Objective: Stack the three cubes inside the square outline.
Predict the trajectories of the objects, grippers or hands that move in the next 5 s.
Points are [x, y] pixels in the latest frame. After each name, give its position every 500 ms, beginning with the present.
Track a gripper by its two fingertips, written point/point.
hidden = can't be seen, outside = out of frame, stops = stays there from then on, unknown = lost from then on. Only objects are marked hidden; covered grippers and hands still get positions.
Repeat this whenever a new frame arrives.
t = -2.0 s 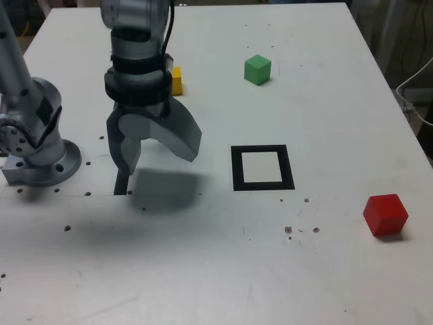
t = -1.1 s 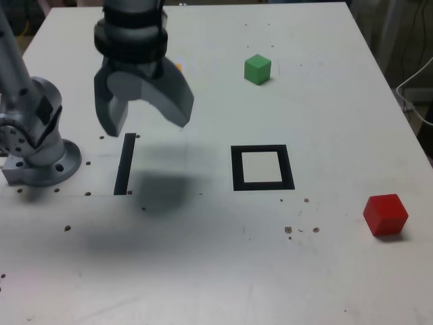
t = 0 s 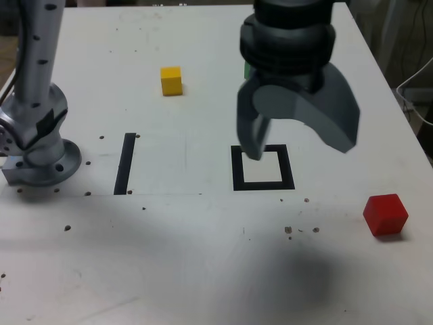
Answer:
red cube: [386, 215] [386, 215] [386, 215] [386, 215] [386, 215] [385, 215] [385, 215] [385, 215] [381, 213] [380, 213] [371, 197]
gripper: [345, 165]/[264, 147] [387, 194]/[305, 171] [423, 214]/[341, 190] outside/[357, 190] outside/[359, 196] [424, 226]/[354, 209] [415, 235]/[353, 220] [413, 236]/[357, 222] [405, 234]/[359, 223] [393, 229]/[366, 223] [385, 225]/[366, 221]

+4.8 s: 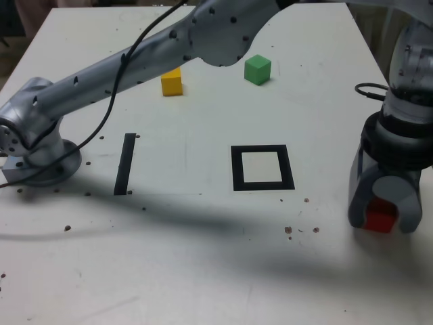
red cube: [381, 213] [356, 172] [312, 128] [273, 132] [256, 146] [260, 157] stops
gripper: [389, 226]/[368, 221] [370, 211]/[351, 206] [319, 137]/[300, 134] [269, 135]/[253, 133] [264, 157]/[248, 155] [268, 167]/[252, 166] [289, 167]/[253, 166] [299, 163]/[249, 162] [294, 146]/[234, 143] [277, 118]/[219, 115] [239, 98]/[187, 94]

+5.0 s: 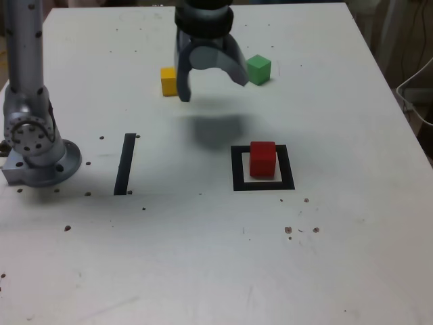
yellow cube: [171, 81] [171, 81] [171, 81] [173, 81] [175, 79] [183, 70] [191, 61] [212, 67] [242, 100] [252, 114] [258, 126]
gripper: [239, 98]/[187, 94] [205, 81]/[158, 77] [195, 81]/[153, 77] [192, 86]/[157, 83] [182, 88]/[165, 87] [176, 88]/[169, 87] [189, 69]/[181, 68] [211, 74]/[202, 73] [242, 107]/[233, 105] [252, 121]/[242, 120] [256, 133]/[246, 131]

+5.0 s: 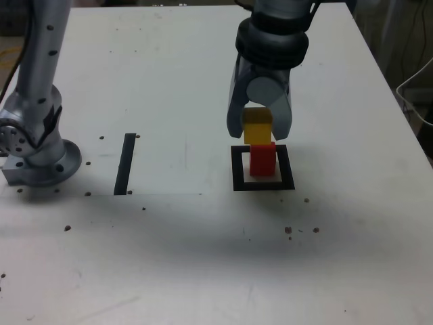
yellow cube: [258, 126] [262, 134] [262, 137] [262, 138] [263, 141] stops
gripper: [256, 133]/[246, 131] [261, 140]/[250, 138] [265, 145]/[251, 142] [301, 153]/[248, 141] [303, 152]/[244, 139] [301, 132]/[239, 120] [279, 100]/[219, 87] [258, 63]/[206, 45] [262, 62]/[218, 39] [265, 70]/[227, 47] [269, 86]/[236, 68]

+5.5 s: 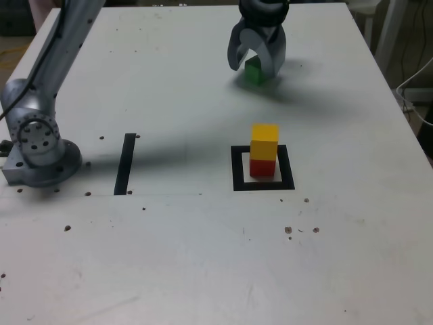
green cube: [258, 70] [255, 70] [252, 66] [250, 61] [250, 66] [252, 78] [257, 96] [262, 110] [262, 112] [261, 116] [262, 120]
gripper: [267, 80]/[244, 69] [257, 75]/[247, 70] [257, 66]/[252, 64] [247, 62]/[241, 60] [244, 63]/[238, 62] [252, 80]/[245, 79] [255, 98]/[248, 97] [261, 112]/[254, 111] [260, 113]/[253, 111] [266, 119]/[252, 116] [292, 131]/[250, 120]

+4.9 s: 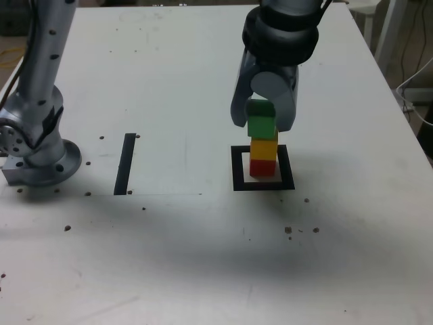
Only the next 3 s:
gripper: [279, 126]/[252, 119] [309, 135]/[247, 118] [305, 120]/[240, 105] [297, 119]/[229, 110] [217, 115]/[155, 102] [168, 148]/[109, 131] [163, 158]/[105, 142]

